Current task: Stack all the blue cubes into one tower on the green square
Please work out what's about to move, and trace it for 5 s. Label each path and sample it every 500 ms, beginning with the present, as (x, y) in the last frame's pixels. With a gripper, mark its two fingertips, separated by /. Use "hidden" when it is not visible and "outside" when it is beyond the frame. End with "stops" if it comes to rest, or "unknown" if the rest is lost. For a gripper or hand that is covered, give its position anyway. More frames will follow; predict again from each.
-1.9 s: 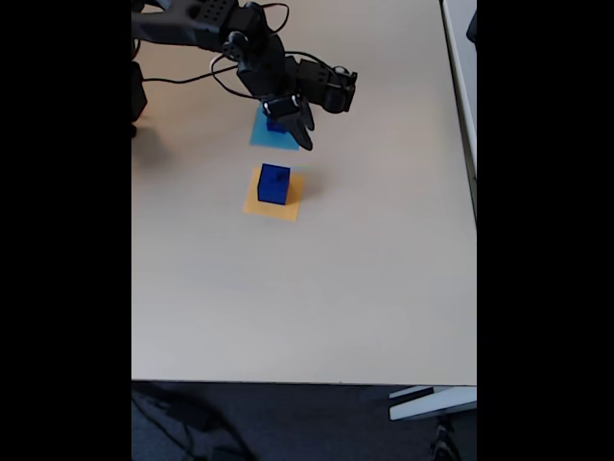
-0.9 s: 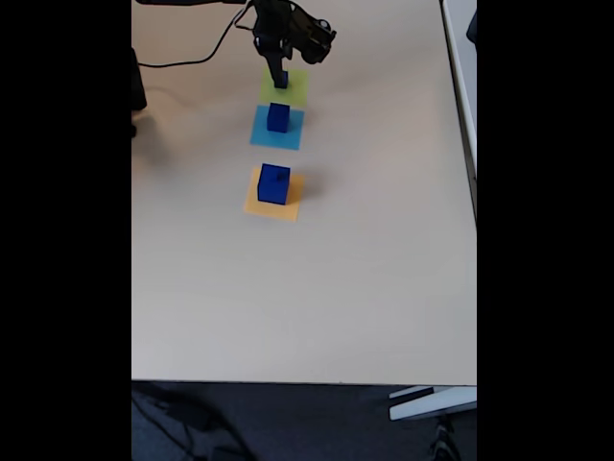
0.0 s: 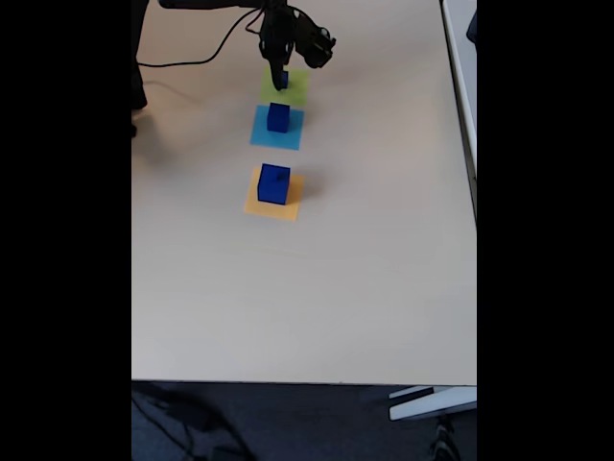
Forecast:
small blue cube: (281, 80) (281, 80) (282, 78) (282, 75) (283, 76) (285, 81) (285, 90) (282, 100) (280, 105) stops
gripper: (289, 68)/(282, 89) (287, 68)/(281, 89) (288, 71)/(283, 87) (288, 70)/(286, 79) (288, 75)/(286, 83) (290, 75)/(288, 83) (289, 87)/(287, 95) (288, 95)/(287, 103) (284, 101)/(283, 108) stops

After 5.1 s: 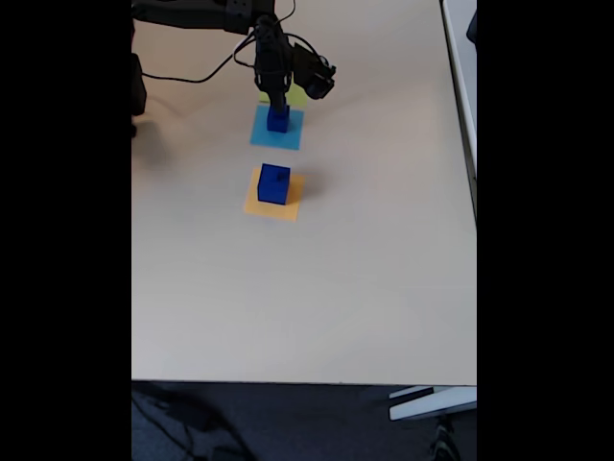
gripper: (284, 102)/(282, 109) (284, 102)/(283, 109) (284, 102)/(283, 110) (284, 102)/(282, 115) (295, 98)/(293, 117) (327, 75)/(329, 94) (312, 126)/(311, 145) (294, 148)/(292, 166) (285, 158)/(283, 176) (280, 166)/(278, 183) (279, 168)/(276, 183)

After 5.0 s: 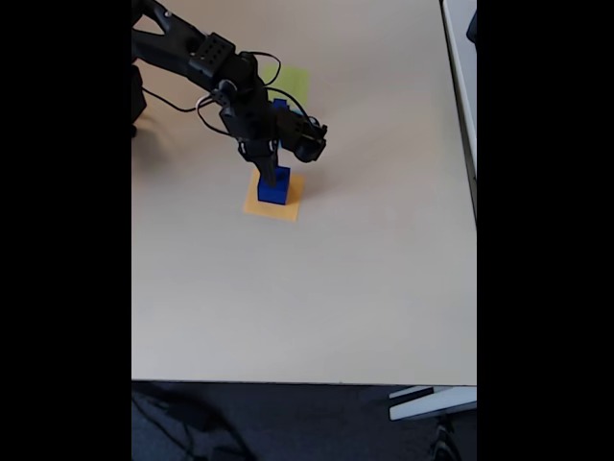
tiny blue cube: (279, 175) (278, 173) (276, 172) (275, 170) (276, 165) (279, 151) (285, 121) (289, 102) (285, 101) stops
gripper: (278, 168)/(276, 183) (277, 168)/(275, 180) (277, 169)/(276, 176) (277, 169)/(276, 172) (277, 169)/(276, 172) (278, 148)/(277, 152) (290, 115)/(289, 119) (294, 101)/(293, 104) (290, 99)/(289, 103) (288, 100)/(287, 104) (285, 100)/(284, 103)

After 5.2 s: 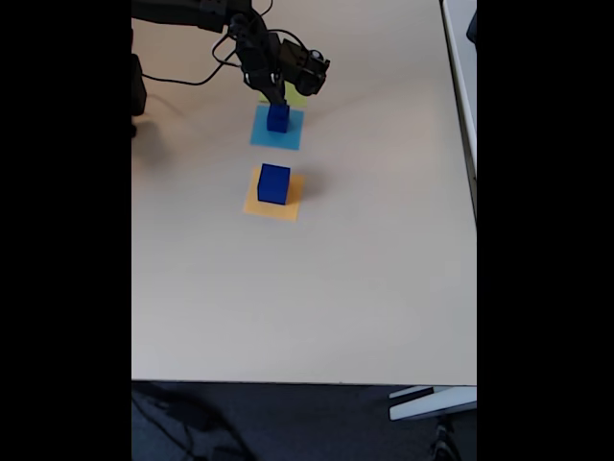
gripper: (285, 100)/(284, 103) (285, 101)/(284, 104) (285, 101)/(283, 108) (305, 85)/(303, 98) (326, 102)/(325, 128) (302, 124)/(293, 167) (290, 147)/(280, 190) (286, 156)/(279, 195) (279, 167)/(271, 205) (277, 176)/(270, 204) (278, 176)/(273, 195)

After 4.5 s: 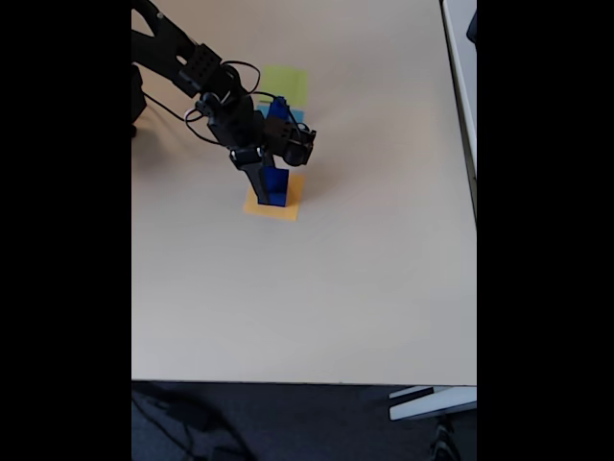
large blue cube: (273, 187) (273, 186) (273, 182) (272, 167) (310, 81) (300, 57) (291, 49) (284, 54) (287, 60) (290, 64) (284, 68)
gripper: (277, 176)/(270, 204) (278, 176)/(273, 195) (274, 173)/(270, 192) (277, 153)/(275, 172) (312, 67)/(313, 84) (298, 47)/(296, 68) (297, 39)/(294, 61) (289, 45)/(285, 65) (293, 50)/(290, 69) (295, 55)/(294, 73) (287, 58)/(286, 76)

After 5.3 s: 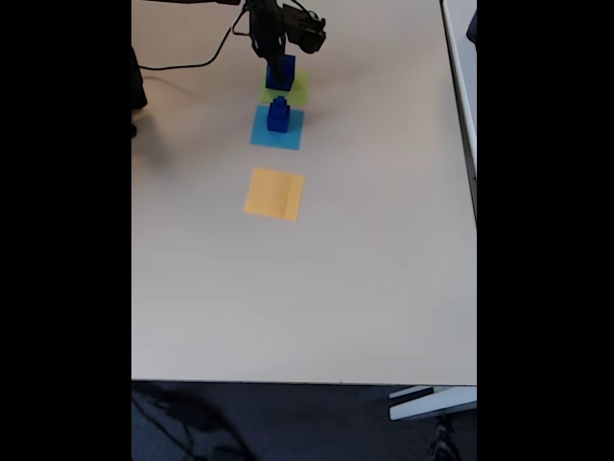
gripper: (285, 62)/(284, 80) (290, 63)/(290, 81) (289, 65)/(288, 82) (288, 64)/(287, 89) (295, 55)/(294, 90) (322, 39)/(327, 75) (310, 69)/(312, 94) (300, 71)/(300, 94) (291, 83)/(292, 106) (288, 88)/(289, 111) (287, 90)/(287, 111)

